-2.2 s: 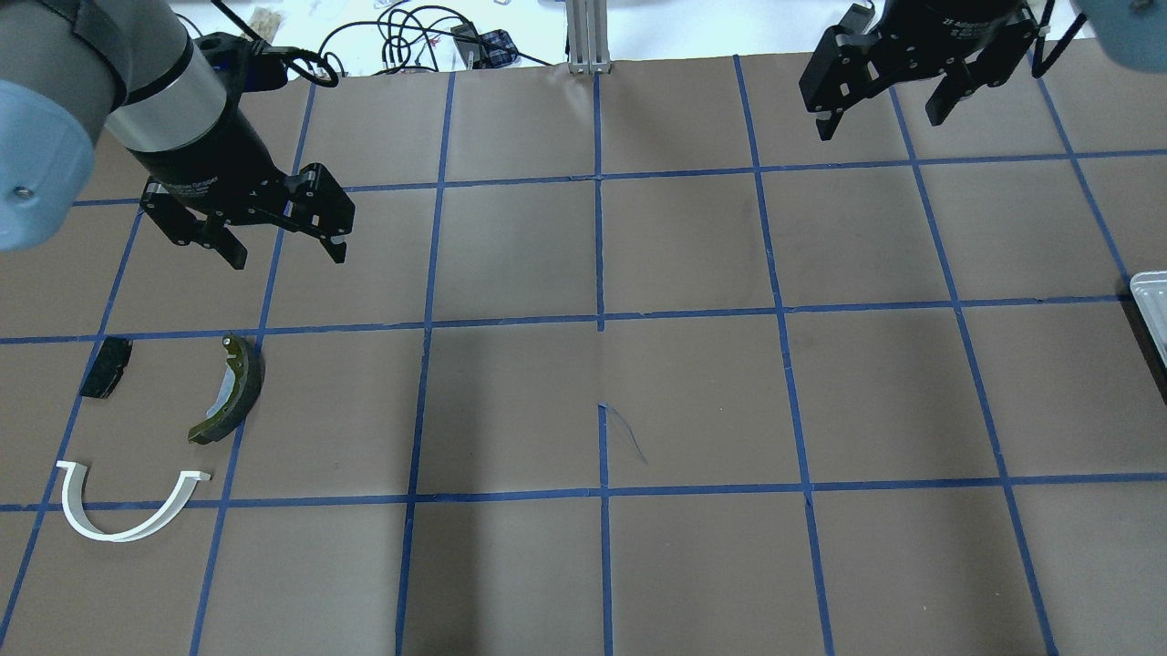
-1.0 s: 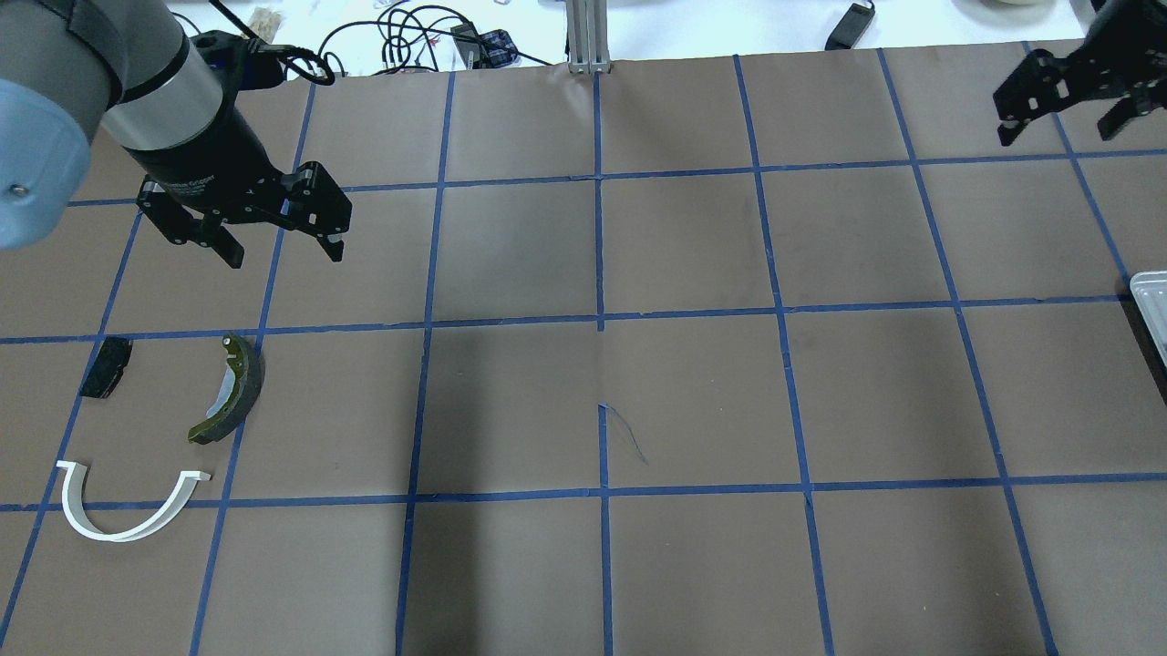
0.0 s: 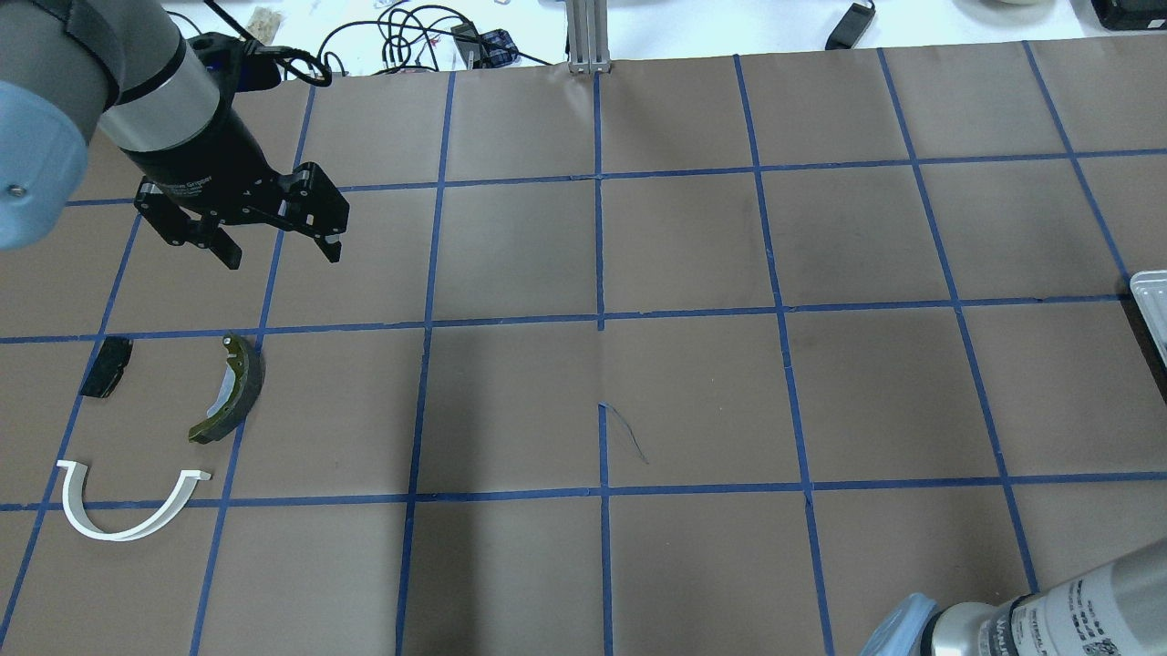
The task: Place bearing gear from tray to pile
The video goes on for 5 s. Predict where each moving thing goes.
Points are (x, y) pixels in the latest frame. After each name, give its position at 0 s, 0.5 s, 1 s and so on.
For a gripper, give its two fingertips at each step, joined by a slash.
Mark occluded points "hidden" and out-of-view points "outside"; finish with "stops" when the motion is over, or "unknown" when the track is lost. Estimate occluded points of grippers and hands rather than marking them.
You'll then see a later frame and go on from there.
small black bearing gear: hidden hidden hidden hidden hidden hidden hidden hidden hidden (1042, 232) (837, 235)
robot's right gripper: outside outside outside outside outside outside outside outside outside (1051, 222)/(1068, 218) (818, 227)/(836, 226)

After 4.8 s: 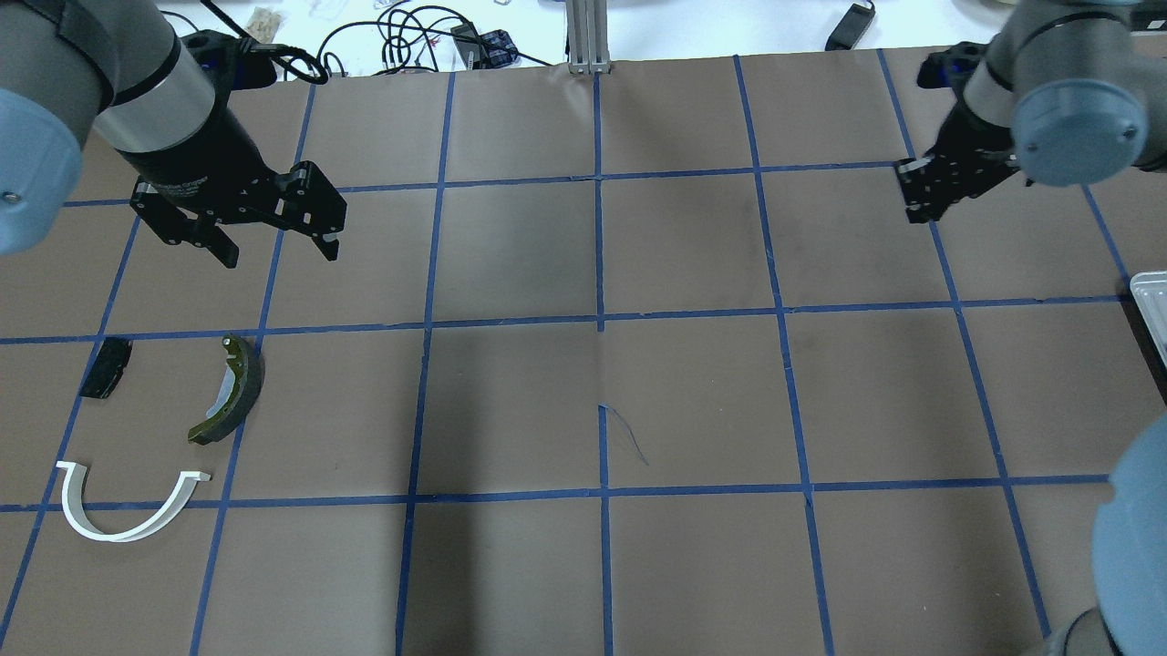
small black bearing gear: (919, 217) (719, 262) (601, 308) (582, 335) stops
robot's left gripper: (241, 260)/(332, 253) (241, 260)/(332, 253) (246, 264)/(336, 257) (248, 262)/(337, 255) (267, 255)/(352, 246) (367, 262)/(446, 256) (478, 280)/(549, 280) (528, 303)/(594, 307) (547, 321)/(604, 326) (551, 339)/(600, 344) (559, 343)/(593, 347)
robot's right gripper: (918, 215)/(936, 213) (697, 257)/(714, 259) (593, 314)/(610, 317) (586, 339)/(606, 343) (642, 254)/(703, 260) (861, 196)/(930, 190) (1067, 224)/(1138, 206) (1162, 321)/outside outside outside outside

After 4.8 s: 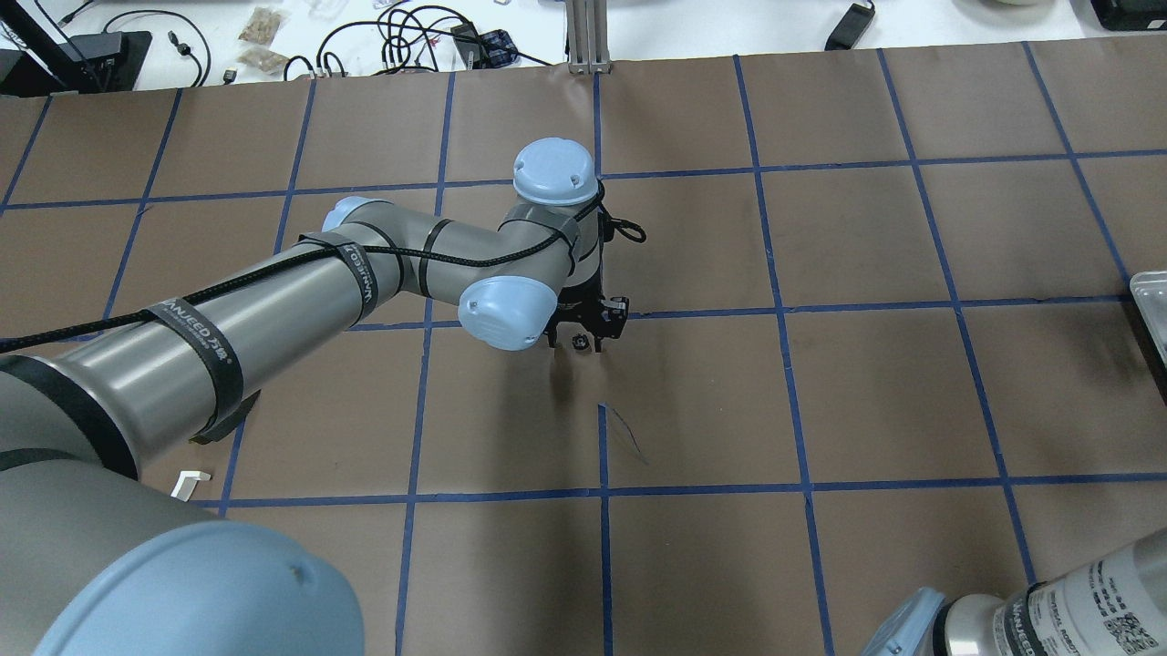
small black bearing gear: (580, 341) (580, 341) (577, 338) (574, 335) (509, 312) (364, 264) (243, 239) (191, 284) (144, 328) (164, 353) (179, 370)
small black bearing gear: hidden hidden hidden hidden hidden hidden hidden hidden (921, 254) (738, 290) (599, 334)
robot's left gripper: (554, 342)/(597, 346) (562, 344)/(590, 346) (563, 344)/(590, 347) (571, 348)/(587, 349) (546, 309)/(562, 310) (392, 232)/(409, 233) (207, 237)/(225, 237) (111, 292)/(128, 290) (141, 333)/(157, 330) (162, 358)/(177, 356) (178, 375)/(193, 373)
robot's right gripper: outside outside outside outside outside outside outside (1139, 300)/(1150, 289) (921, 253)/(935, 247) (712, 282)/(729, 279) (598, 344)/(615, 343)

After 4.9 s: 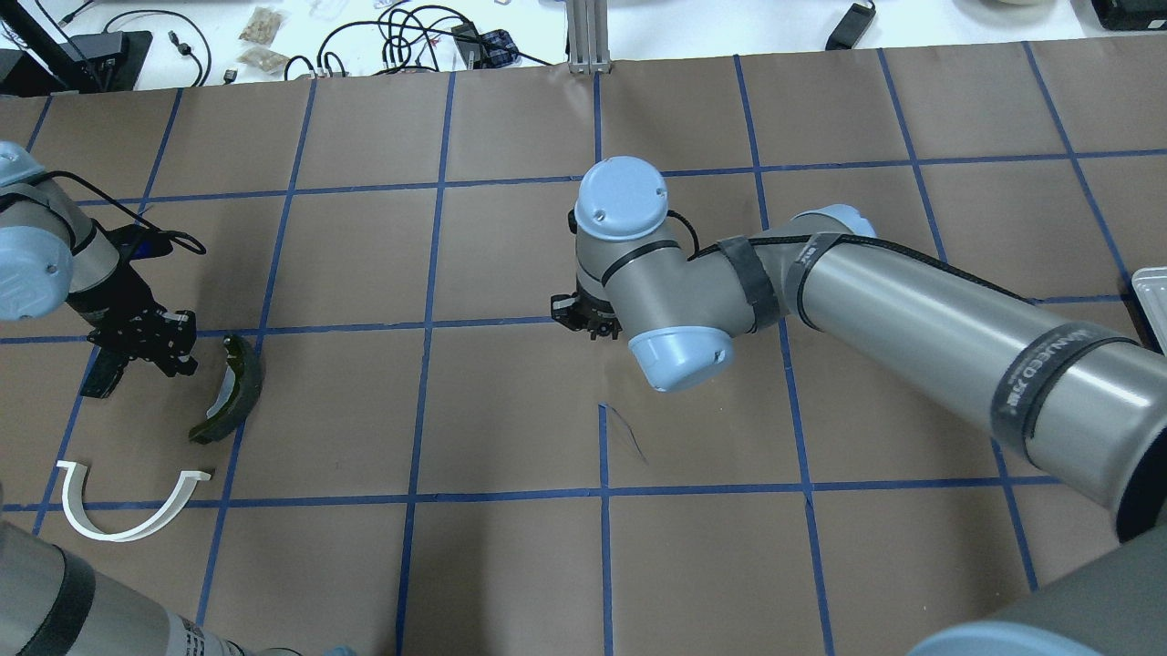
small black bearing gear: (600, 333) (594, 338) (588, 342) (582, 346) (582, 346) (582, 346) (582, 346) (582, 346) (582, 346) (582, 346) (565, 326)
robot's left gripper: (177, 372)/(192, 371) (183, 383)/(199, 382) (159, 378)/(202, 374) (145, 297)/(212, 299) (314, 232)/(383, 236) (466, 253)/(535, 262) (528, 295)/(592, 309) (542, 321)/(603, 334) (555, 334)/(606, 346) (560, 342)/(604, 353) (574, 345)/(591, 349)
robot's right gripper: (605, 338)/(622, 337) (585, 353)/(604, 353) (593, 275)/(658, 273) (754, 144)/(839, 144) (810, 148)/(905, 150) (815, 157)/(910, 158) stops

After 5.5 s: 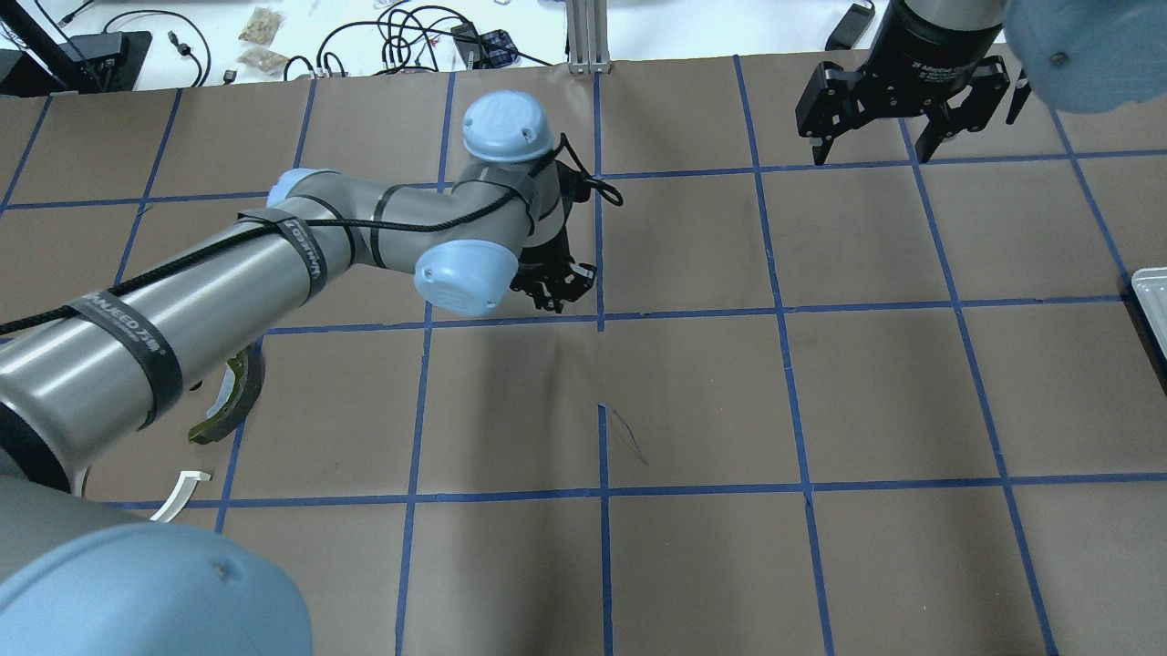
small black bearing gear: (549, 306) (385, 253) (231, 268) (126, 316) (139, 338) (152, 360) (161, 378) (160, 381) (166, 381) stops
robot's left gripper: (543, 306)/(559, 309) (380, 242)/(396, 243) (204, 251)/(220, 252) (122, 325)/(138, 324) (152, 361)/(168, 361) (168, 370)/(184, 369) (155, 380)/(170, 379) (157, 381)/(172, 380) (160, 381)/(175, 380) (139, 375)/(184, 373) (114, 327)/(176, 326)

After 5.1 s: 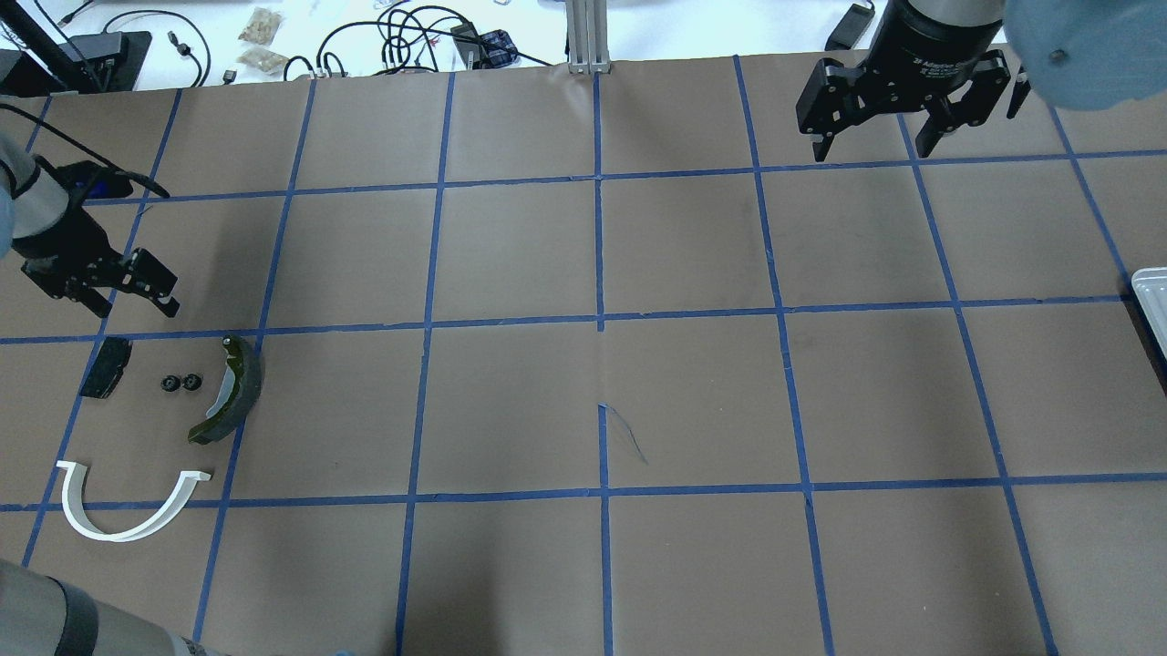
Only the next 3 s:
robot's left gripper: (111, 315)/(174, 313) (145, 219)/(214, 225) (181, 181)/(259, 188) (253, 178)/(331, 183) (286, 197)/(367, 204) (274, 223)/(358, 231) (263, 231)/(347, 238)

